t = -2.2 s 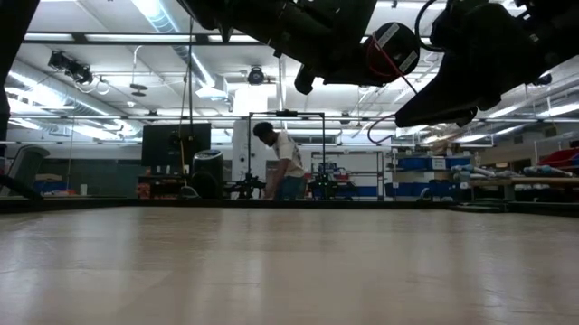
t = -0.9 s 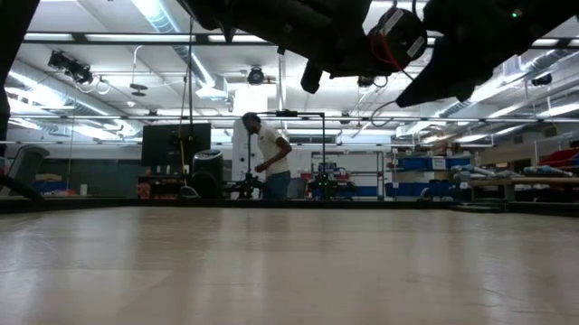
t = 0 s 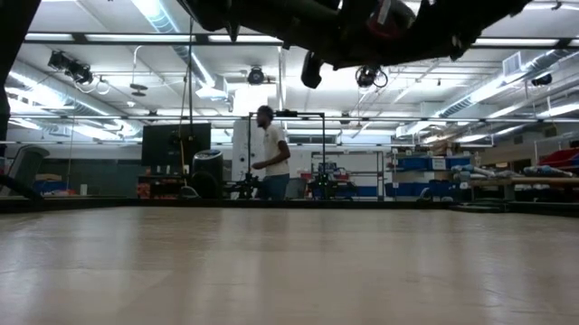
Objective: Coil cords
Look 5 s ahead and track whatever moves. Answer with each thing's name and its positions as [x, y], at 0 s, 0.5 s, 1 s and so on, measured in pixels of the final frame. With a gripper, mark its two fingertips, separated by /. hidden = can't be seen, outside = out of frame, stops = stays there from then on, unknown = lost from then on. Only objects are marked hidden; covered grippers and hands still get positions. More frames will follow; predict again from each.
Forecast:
black cable spool: [390, 18] [391, 23] [390, 21] [390, 18] [390, 14] [390, 11] [391, 14] [387, 32] [379, 59] [375, 69] [380, 49]
red wire: [381, 40] [376, 50] [372, 80] [367, 111] [375, 125] [372, 127] [395, 116] [400, 108] [385, 108] [370, 101] [375, 83]
robot's left gripper: [393, 56]/[394, 56] [392, 58]/[392, 58] [394, 40]/[394, 40] [393, 49]/[393, 49] [394, 40]/[394, 40] [395, 37]/[395, 37] [395, 35]/[395, 35] [398, 42]/[398, 42] [374, 98]/[374, 98] [367, 102]/[367, 102] [379, 80]/[379, 80]
robot's right gripper: [380, 62]/[381, 63] [385, 48]/[385, 49] [412, 70]/[411, 74] [479, 65]/[476, 76] [415, 89]/[419, 89] [397, 104]/[402, 102] [404, 109]/[404, 109] [460, 107]/[460, 107] [420, 37]/[420, 37] [373, 37]/[373, 37] [360, 60]/[360, 60]

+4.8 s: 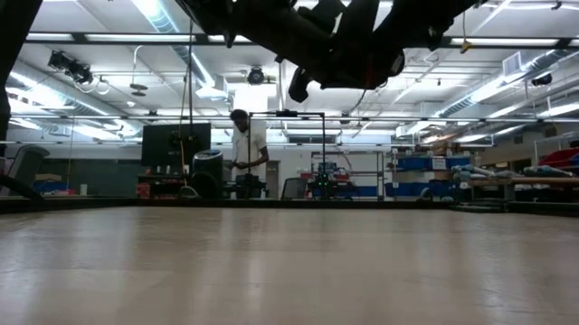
black cable spool: [378, 60] [382, 34] [385, 23] [389, 12] [389, 6] stops
red wire: [362, 90] [394, 72] [394, 64] [394, 55] [390, 49] [386, 49] [390, 47] [394, 44] [392, 44] [393, 45] [396, 56]
robot's left gripper: [376, 85]/[376, 85] [386, 64]/[386, 64] [395, 43]/[395, 43] [396, 35]/[396, 35] [398, 28]/[398, 27] [401, 21]/[401, 21] [403, 14]/[403, 14] stops
robot's right gripper: [363, 52]/[363, 52] [376, 66]/[378, 67] [424, 59]/[425, 60] [413, 76]/[417, 78] [390, 71]/[393, 73] [388, 74]/[390, 79] [392, 65]/[390, 71] [394, 49]/[388, 57] [393, 50]/[388, 58] [393, 44]/[388, 51] [386, 75]/[386, 75]

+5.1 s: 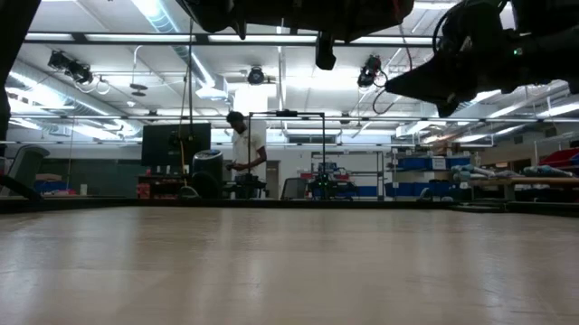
black cable spool: [386, 3] [388, 24] [392, 36] [385, 50] [367, 98] [354, 109] [359, 86] [369, 64] [365, 65] [359, 61] [362, 45]
red wire: [396, 58] [400, 58] [414, 61] [421, 73] [401, 86] [363, 73] [362, 70] [367, 60] [361, 66] [357, 68] [361, 58]
robot's left gripper: [403, 15]/[403, 15] [395, 50]/[395, 50] [384, 83]/[384, 83] [393, 65]/[393, 65] [349, 132]/[349, 132] [346, 132]/[346, 132] [361, 112]/[361, 112] [374, 84]/[374, 84] [377, 79]/[377, 79] [372, 78]/[372, 78] [374, 60]/[374, 60]
robot's right gripper: [385, 86]/[385, 86] [381, 75]/[381, 75] [461, 114]/[461, 114] [490, 137]/[490, 137] [459, 84]/[459, 84] [391, 18]/[391, 18] [352, 1]/[352, 1] [363, 4]/[363, 4] [343, 40]/[343, 40] [355, 46]/[355, 46] [354, 63]/[354, 63]

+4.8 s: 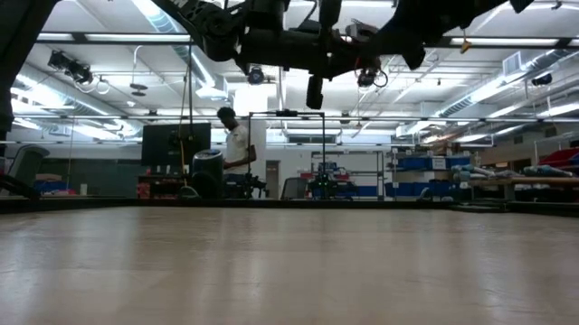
black cable spool: [362, 43] [363, 48] [367, 55] [367, 61] [366, 61] [365, 54] [365, 49] [362, 54] [360, 60] [362, 59] [363, 55]
red wire: [361, 54] [362, 64] [377, 62] [370, 65] [366, 73] [369, 71] [373, 63] [366, 59] [364, 59] [367, 62] [373, 73]
robot's left gripper: [375, 60]/[375, 60] [377, 67]/[377, 67] [376, 78]/[376, 78] [374, 84]/[374, 84] [369, 94]/[369, 94] [376, 68]/[376, 68] [373, 68]/[373, 68] [371, 72]/[371, 72] stops
robot's right gripper: [362, 50]/[362, 50] [353, 65]/[353, 65] [400, 59]/[400, 59] [368, 50]/[368, 50] [340, 70]/[340, 70] [361, 80]/[361, 80] [388, 66]/[388, 66] [370, 49]/[370, 49] [367, 49]/[367, 49] [380, 56]/[380, 55] [402, 123]/[402, 123]

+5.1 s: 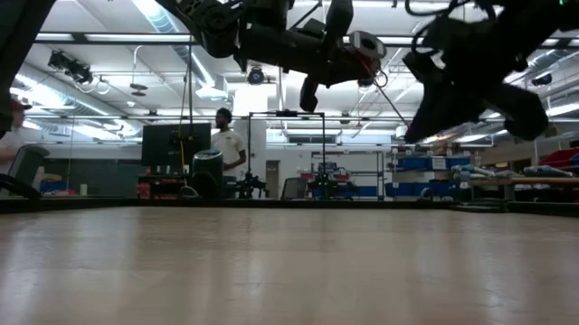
black cable spool: [364, 54] [372, 64] [357, 102] [359, 97] [358, 91] [359, 79] [362, 71] [360, 72] [361, 80] [352, 103] [325, 146]
red wire: [374, 76] [377, 91] [377, 100] [364, 97] [357, 92] [357, 83] [360, 77] [360, 77] [361, 86] [355, 108] [337, 149]
robot's left gripper: [373, 73]/[373, 73] [378, 86]/[378, 85] [354, 129]/[354, 129] [356, 125]/[356, 125] [356, 118]/[356, 118] [368, 94]/[368, 94] [370, 87]/[370, 86] [370, 91]/[370, 91] [370, 103]/[370, 103] [349, 132]/[349, 132] [312, 173]/[312, 173]
robot's right gripper: [406, 137]/[406, 137] [430, 148]/[430, 148] [434, 85]/[434, 85] [376, 60]/[376, 60] [357, 63]/[357, 63] [350, 79]/[350, 79] [380, 97]/[380, 97] [384, 71]/[384, 71] [374, 69]/[375, 68] [405, 60]/[405, 60] [413, 94]/[413, 94]

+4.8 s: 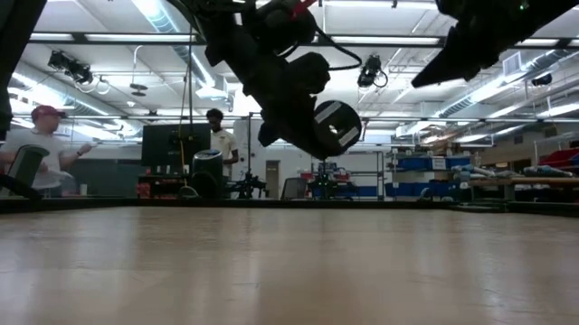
black cable spool: [335, 127] [311, 173] [300, 192] stops
red wire: [344, 129] [326, 178] [317, 198] stops
robot's left gripper: [324, 157]/[324, 157] [283, 216]/[283, 216] [277, 221]/[277, 221] [273, 222]/[273, 223] [228, 187]/[221, 187] [272, 70]/[271, 63] outside outside [245, 66]/[247, 55] [195, 53]/[193, 40] [175, 82]/[172, 72]
robot's right gripper: [413, 82]/[413, 82] [411, 89]/[411, 89] [413, 86]/[413, 86] [411, 82]/[411, 82] [418, 86]/[418, 86] [421, 87]/[421, 87] [420, 64]/[419, 64] [439, 75]/[438, 75] [450, 111]/[450, 111] [450, 112]/[450, 113] [450, 95]/[449, 95]

